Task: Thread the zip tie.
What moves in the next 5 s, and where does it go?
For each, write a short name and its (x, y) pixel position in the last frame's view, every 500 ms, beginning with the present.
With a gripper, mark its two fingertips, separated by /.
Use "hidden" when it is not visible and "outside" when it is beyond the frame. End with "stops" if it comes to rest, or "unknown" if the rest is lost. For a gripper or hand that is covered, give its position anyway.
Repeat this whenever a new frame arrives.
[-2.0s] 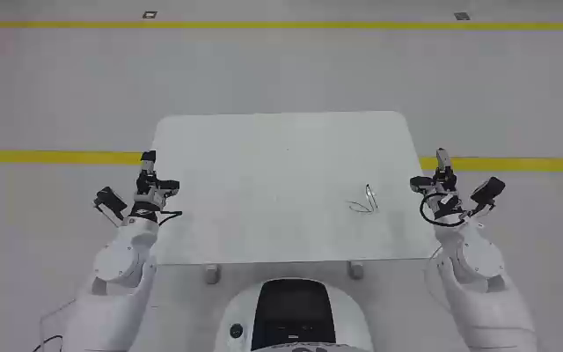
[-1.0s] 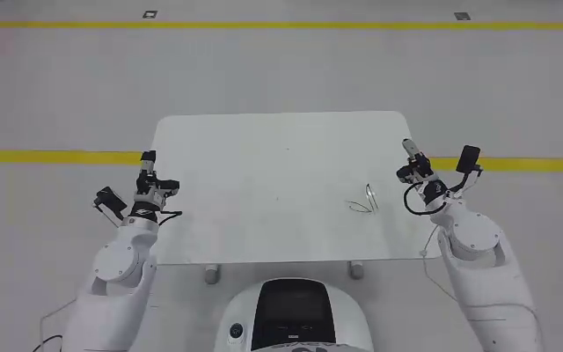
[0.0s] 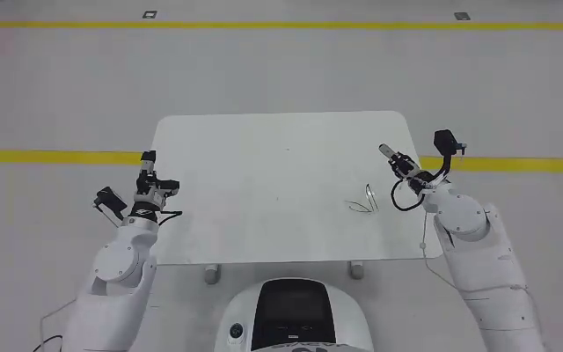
robot's right gripper: (378, 145)/(400, 166) (360, 162)/(397, 170) (355, 169)/(393, 176) (350, 184)/(393, 180) (348, 190)/(391, 185) (342, 202)/(384, 191) (343, 203)/(385, 192) (342, 205)/(383, 195) (343, 205)/(384, 194) (343, 204)/(384, 192) (346, 201)/(384, 190)

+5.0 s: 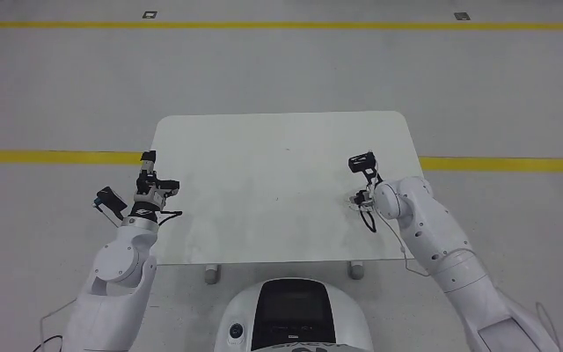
robot's right gripper: (346, 201)/(384, 190) (354, 200)/(373, 194) (356, 202)/(371, 198) (358, 202)/(372, 198) (358, 203)/(371, 199) (359, 204)/(371, 200) (361, 203)/(370, 201) (362, 203)/(369, 201) (363, 202)/(370, 201) (366, 202)/(367, 201) (367, 199)/(367, 199)

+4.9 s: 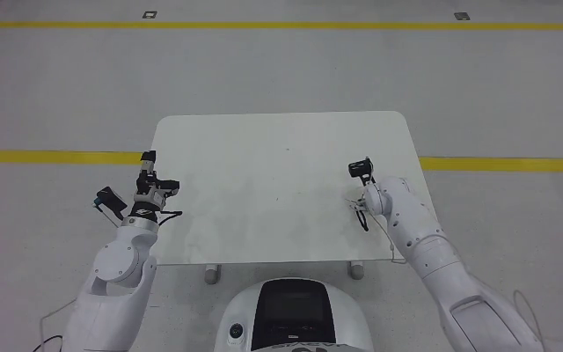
black zip tie: hidden hidden hidden (370, 203) (365, 204) (359, 206) (353, 204) (345, 202) (335, 198) (325, 194) (325, 198)
robot's right gripper: (366, 200)/(367, 200) (369, 197)/(369, 197) (367, 203)/(368, 203) (366, 205)/(367, 205) (354, 207)/(354, 207) (353, 209)/(353, 209) (349, 200)/(349, 200) (341, 203)/(341, 203) (330, 191)/(330, 191) (319, 195)/(319, 194) (321, 196)/(321, 196)

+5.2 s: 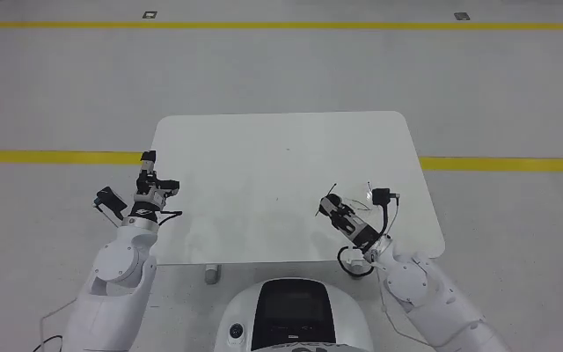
black zip tie: (325, 200) (332, 196) (345, 194) (343, 193) (339, 193) (332, 195) (328, 196) (323, 198) (317, 202) stops
robot's left gripper: (171, 182)/(150, 152) (192, 184)/(176, 153) (223, 194)/(215, 162) (254, 214)/(259, 183) (273, 225)/(283, 198) (284, 231)/(298, 206) (296, 229)/(306, 202) (302, 229)/(310, 201) (303, 227)/(312, 199) (304, 227)/(312, 200) (307, 224)/(314, 204)
robot's right gripper: (320, 199)/(320, 198) (326, 195)/(326, 195) (340, 192)/(340, 193) (337, 191)/(337, 191) (335, 189)/(335, 190) (330, 192)/(330, 192) (321, 192)/(321, 192) (318, 197)/(318, 197) (313, 199)/(313, 200) stops

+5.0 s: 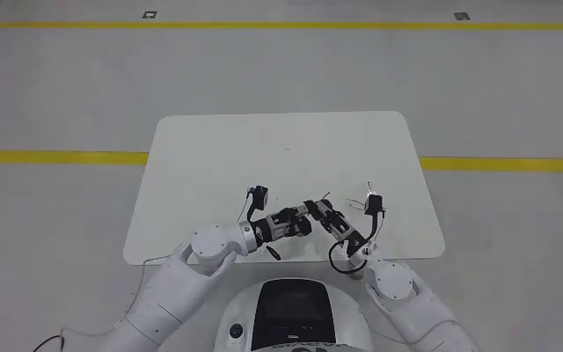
black zip tie: (318, 203) (318, 204) (318, 205) (317, 205) (317, 206) (315, 207) (310, 212) (305, 216) (299, 229) (302, 237) (308, 245)
robot's left gripper: (307, 224)/(314, 204) (310, 220)/(314, 209) (311, 217)/(314, 211) (312, 214)/(312, 213) (311, 215)/(312, 213) (311, 214)/(311, 214) (307, 214)/(307, 214) (305, 219)/(305, 219) (290, 237)/(290, 236) (295, 247)/(295, 246) (300, 251)/(300, 251)
robot's right gripper: (314, 201)/(314, 201) (314, 202)/(314, 202) (315, 203)/(315, 203) (314, 203)/(314, 203) (313, 204)/(313, 204) (313, 204)/(313, 204) (326, 195)/(324, 209) (331, 196)/(330, 211) (335, 212)/(326, 230) (341, 212)/(327, 233) (342, 221)/(324, 243)

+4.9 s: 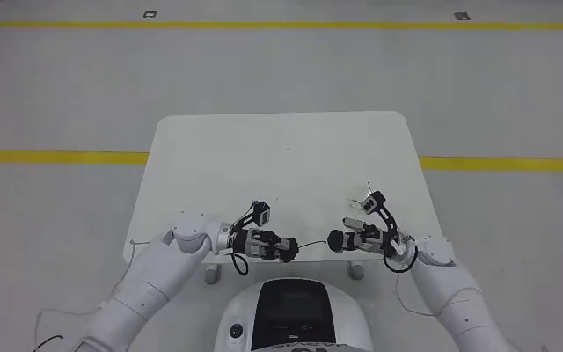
robot's left gripper: (298, 250)/(298, 249) (300, 254)/(300, 254) (300, 254)/(300, 254) (300, 254)/(300, 254) (300, 254)/(300, 254) (300, 254)/(300, 254) (300, 254)/(300, 254) (300, 254)/(300, 254) (291, 265)/(299, 239) (294, 274)/(303, 244) (310, 277)/(321, 245)
robot's right gripper: (345, 219)/(327, 241) (337, 226)/(321, 250) (339, 221)/(323, 248) (332, 233)/(322, 250) (329, 238)/(324, 247) (328, 244)/(327, 246) (326, 243)/(325, 246) (326, 244)/(326, 244) (330, 236)/(330, 236) stops

